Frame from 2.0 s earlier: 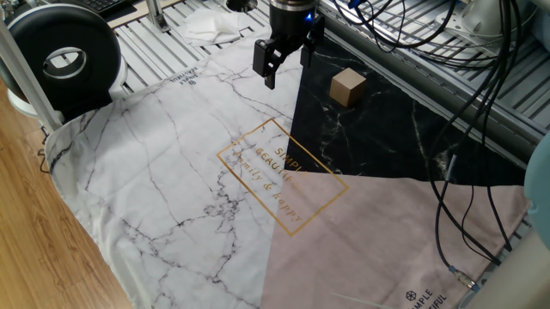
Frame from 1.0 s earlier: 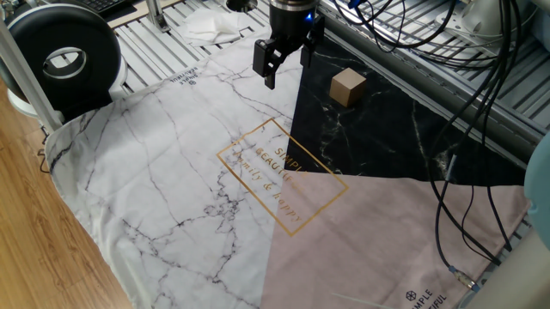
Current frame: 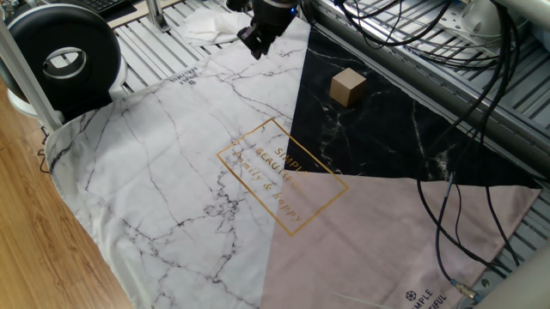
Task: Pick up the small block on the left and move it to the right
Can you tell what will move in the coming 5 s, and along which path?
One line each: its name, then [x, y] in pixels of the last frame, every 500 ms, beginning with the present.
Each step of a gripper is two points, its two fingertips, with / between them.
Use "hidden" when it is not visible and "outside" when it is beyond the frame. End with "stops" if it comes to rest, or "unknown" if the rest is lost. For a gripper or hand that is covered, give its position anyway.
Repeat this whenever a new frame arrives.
gripper: [259, 56]/[260, 55] [254, 50]/[255, 49] [254, 49]/[254, 49] [254, 49]/[254, 49] [257, 56]/[257, 56] [272, 76]/[272, 75] [274, 76]/[274, 76] [282, 80]/[282, 80] [278, 88]/[278, 88] [298, 77]/[298, 77] [316, 74]/[316, 74]

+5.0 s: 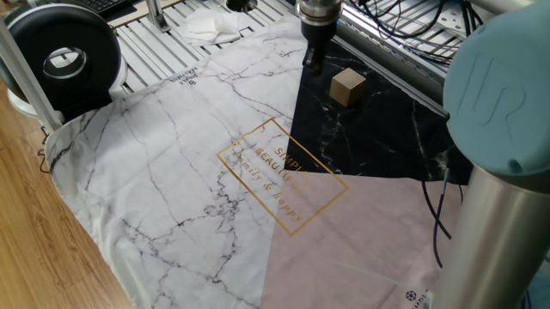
small wooden block: [347, 88] [347, 88] [347, 88] [347, 88] [347, 88] [347, 88] [352, 87] [353, 88] [355, 76] [331, 71] [283, 81]
gripper: [315, 74]/[316, 74] [310, 78]/[313, 75] [310, 78]/[321, 68] [306, 75]/[325, 53] [326, 76]/[344, 55] [326, 81]/[347, 65] [339, 85]/[347, 79] [345, 87]/[345, 87] [349, 76]/[349, 75] [324, 65]/[325, 65] [284, 73]/[284, 73]

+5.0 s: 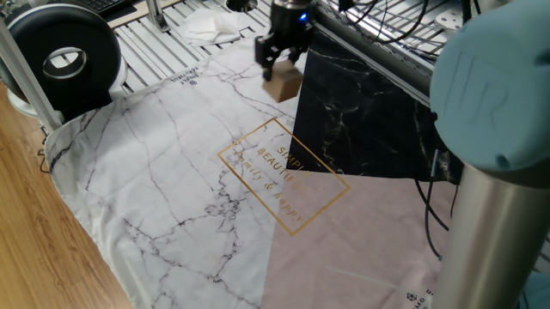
small wooden block: [283, 81] [284, 79] [287, 76] [290, 71] [267, 92] [231, 127] [205, 152] [201, 161] [203, 163] stops
gripper: [278, 76]/[279, 75] [278, 75]/[279, 75] [279, 73]/[279, 73] [282, 69]/[282, 69] [256, 90]/[257, 90] [223, 124]/[224, 124] [201, 148]/[201, 147] [197, 154]/[197, 154] [188, 160]/[213, 151] [180, 163]/[217, 147] [179, 164]/[216, 148]

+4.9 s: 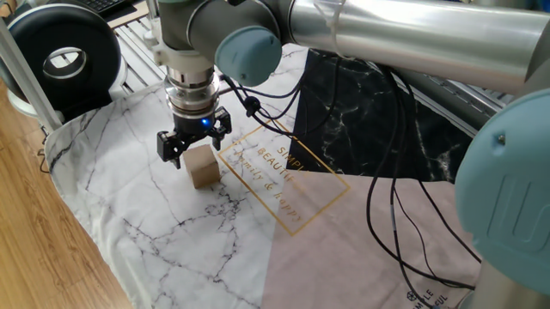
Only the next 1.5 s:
gripper: [179, 164]/[216, 148] [179, 158]/[212, 144] [191, 145]/[192, 145] [200, 126]/[201, 125]

